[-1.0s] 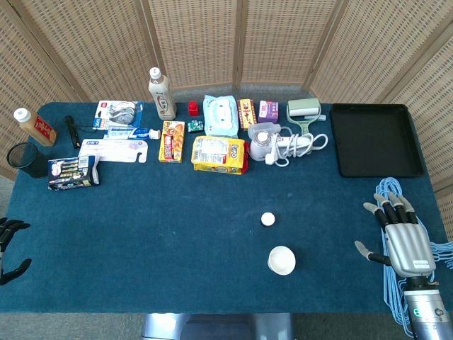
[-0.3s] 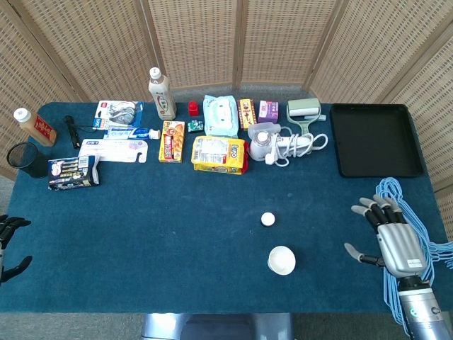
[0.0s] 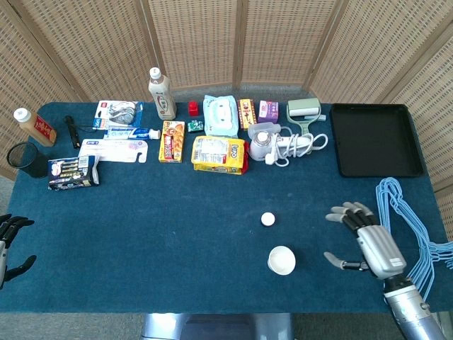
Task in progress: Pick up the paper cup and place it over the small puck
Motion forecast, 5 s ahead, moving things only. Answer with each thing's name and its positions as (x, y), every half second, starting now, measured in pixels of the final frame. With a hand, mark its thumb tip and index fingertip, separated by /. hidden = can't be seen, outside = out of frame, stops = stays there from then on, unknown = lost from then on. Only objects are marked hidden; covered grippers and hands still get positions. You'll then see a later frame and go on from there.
white paper cup: (281, 260) (281, 260) (281, 260) (281, 260) (282, 261) (281, 263) (268, 260) (244, 253) (236, 246) (236, 242) (245, 237)
left robot hand: (35, 256)/(33, 222) (38, 252)/(38, 217) (41, 251)/(44, 217) (43, 251)/(45, 217) (42, 251)/(43, 217) (43, 250)/(45, 216) (40, 252)/(42, 217) (38, 252)/(39, 217) (36, 252)/(37, 217) stops
right robot hand: (325, 254)/(326, 217) (285, 273)/(277, 237) (278, 276)/(273, 242) (276, 278)/(271, 246) (278, 275)/(275, 246) (279, 274)/(278, 250) (272, 270)/(268, 245) (245, 260)/(248, 239) (236, 253)/(239, 234) (236, 250)/(239, 229) (242, 250)/(243, 214)

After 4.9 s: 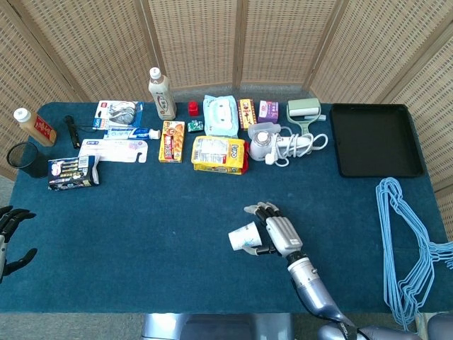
white paper cup: (245, 237) (245, 237) (245, 237) (245, 237) (246, 238) (246, 236) (243, 228) (246, 217) (251, 210) (258, 209) (262, 210)
right robot hand: (243, 247)/(245, 209) (236, 261)/(235, 234) (232, 256)/(229, 230) (234, 255)/(230, 230) (237, 253)/(233, 229) (236, 248)/(235, 226) (234, 236)/(236, 215) (240, 225)/(239, 202) (246, 219)/(244, 195) (253, 218)/(252, 194) (259, 219)/(259, 195)

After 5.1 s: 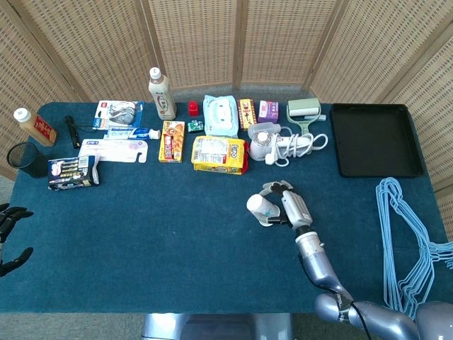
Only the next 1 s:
right robot hand: (260, 219)/(260, 195) (273, 218)/(277, 182) (277, 218)/(280, 186)

